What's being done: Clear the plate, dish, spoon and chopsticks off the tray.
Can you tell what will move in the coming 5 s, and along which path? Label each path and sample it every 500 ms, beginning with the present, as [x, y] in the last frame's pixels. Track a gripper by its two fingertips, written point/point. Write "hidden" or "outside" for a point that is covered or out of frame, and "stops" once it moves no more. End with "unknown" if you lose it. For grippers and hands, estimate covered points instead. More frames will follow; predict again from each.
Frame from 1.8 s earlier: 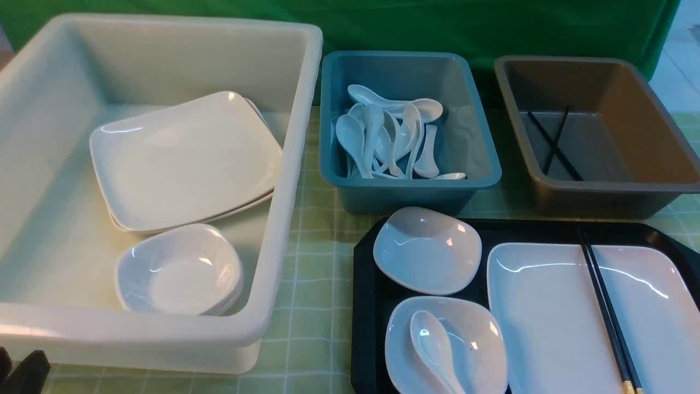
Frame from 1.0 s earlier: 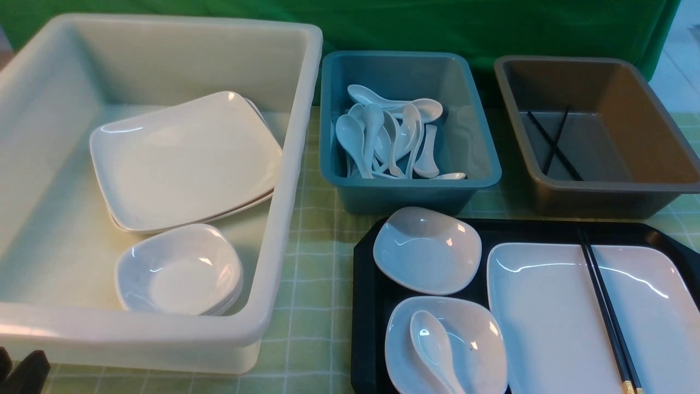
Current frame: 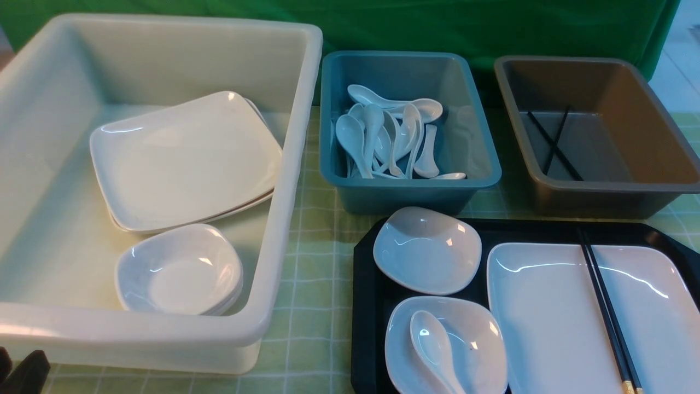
pair of black chopsticks: [609, 315] [609, 315] [609, 315] [609, 315] [609, 315] [614, 322] [633, 216] [617, 105] [573, 108] [561, 152] [564, 154]
robot's right gripper: outside outside outside [622, 327]/[665, 329] [576, 352]/[617, 349] [596, 354]/[607, 353] [648, 288]/[661, 287] [600, 71]/[611, 71] [569, 126]/[579, 126] [593, 102]/[613, 104] outside

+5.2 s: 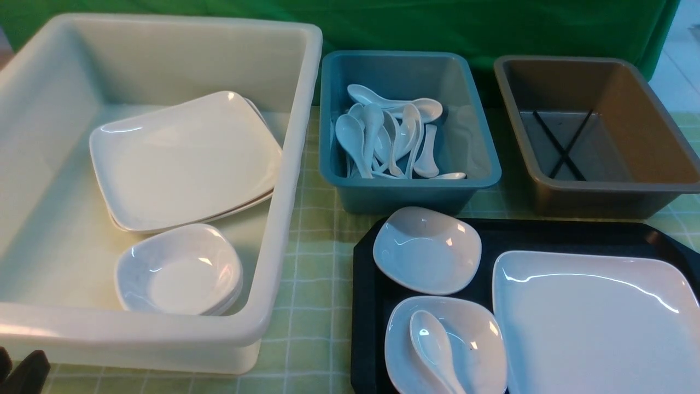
robot's left gripper: [5, 345]/[37, 347] outside/[32, 348] [7, 339]/[34, 337] [8, 322]/[6, 307] [79, 248]/[79, 248] [325, 368]/[327, 368] [433, 349]/[471, 347] [444, 372]/[479, 363] [450, 371]/[484, 362] [450, 374]/[482, 363] [439, 364]/[470, 356]

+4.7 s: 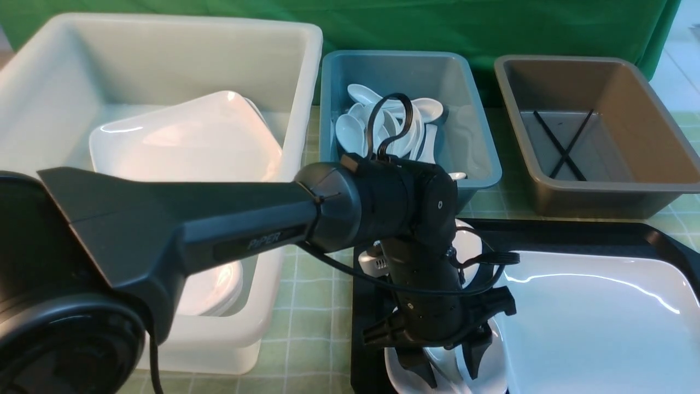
white soup spoon: [442, 356] [439, 355] [418, 252] [395, 134] [395, 121] [412, 149] [423, 154] stops
robot's left gripper: [444, 369]/[477, 360] [443, 363]/[461, 359] [458, 264]/[465, 263] [400, 72]/[405, 69] [391, 82]/[404, 76] [353, 3]/outside outside [360, 332]/[362, 333] [379, 334]/[406, 339] [366, 214]/[376, 218] [286, 161]/[288, 161]
robot's right gripper: outside outside outside outside outside outside outside outside outside outside [586, 337]/[588, 335]

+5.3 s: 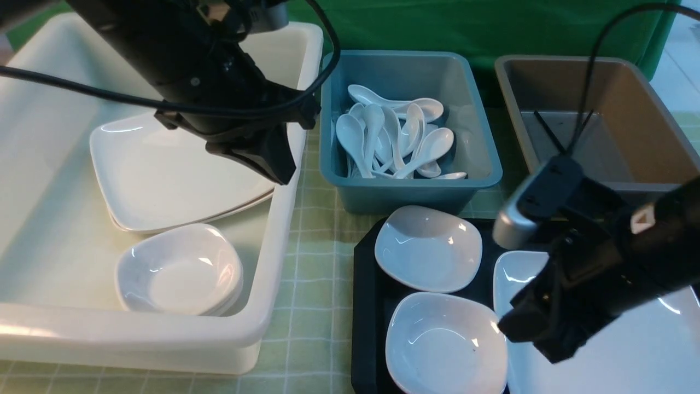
small white dish: [446, 347] [446, 347] [446, 347] [446, 347] [446, 348] [448, 351] [454, 341] [430, 262] [330, 125] [193, 96] [157, 139]
robot's left gripper: [288, 160]/[289, 160] [288, 160]/[289, 160] [359, 194]/[361, 194] [402, 305]/[415, 309] [395, 289]/[421, 301] [407, 311]/[432, 322] [418, 321]/[421, 322] [416, 231]/[418, 232] [265, 97]/[267, 97] [131, 81]/[133, 81] [103, 126]/[105, 125]
robot's right gripper: [499, 304]/[511, 289] [465, 301]/[479, 281] [518, 316]/[520, 313] [666, 321]/[668, 319] outside outside outside outside outside outside outside

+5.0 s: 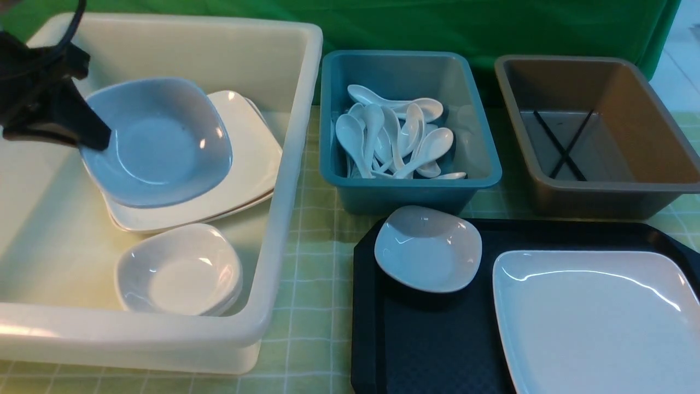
small white dish: [155, 142] [157, 239] [171, 262] [183, 271] stops
robot's left gripper: [105, 133]/[107, 132] [108, 214]/[110, 214] [129, 242]/[133, 242] [97, 240]/[139, 228] [241, 177]/[253, 172] [403, 247]/[406, 248] [416, 288]/[453, 287] [447, 274]/[477, 255] [424, 285]/[447, 264] [435, 301]/[453, 277] [424, 280]/[439, 260]

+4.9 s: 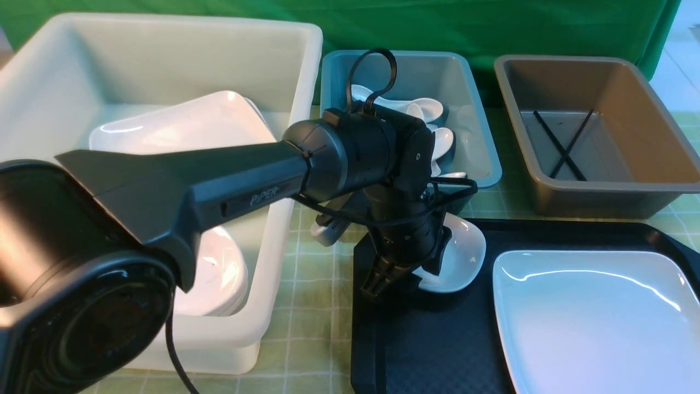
small white dish: [435, 250] [455, 255] [454, 254] [446, 230] [382, 83] [202, 152] [174, 234] [177, 260] [188, 273] stops
white square plate: [608, 333] [613, 341] [615, 347] [615, 347] [615, 347] [615, 347] [614, 344] [612, 341] stops
robot's left gripper: [420, 285]/[437, 263] [437, 264]/[440, 261] [423, 274]/[427, 273] [415, 215]/[417, 214] [319, 71]/[322, 70] [146, 140]/[149, 139] [114, 228]/[117, 227] [125, 259]/[134, 255] [87, 238]/[129, 220] [109, 193]/[134, 180] [120, 179]/[120, 178]
robot's right gripper: outside outside outside outside outside outside outside outside outside outside [675, 351]/[675, 351]

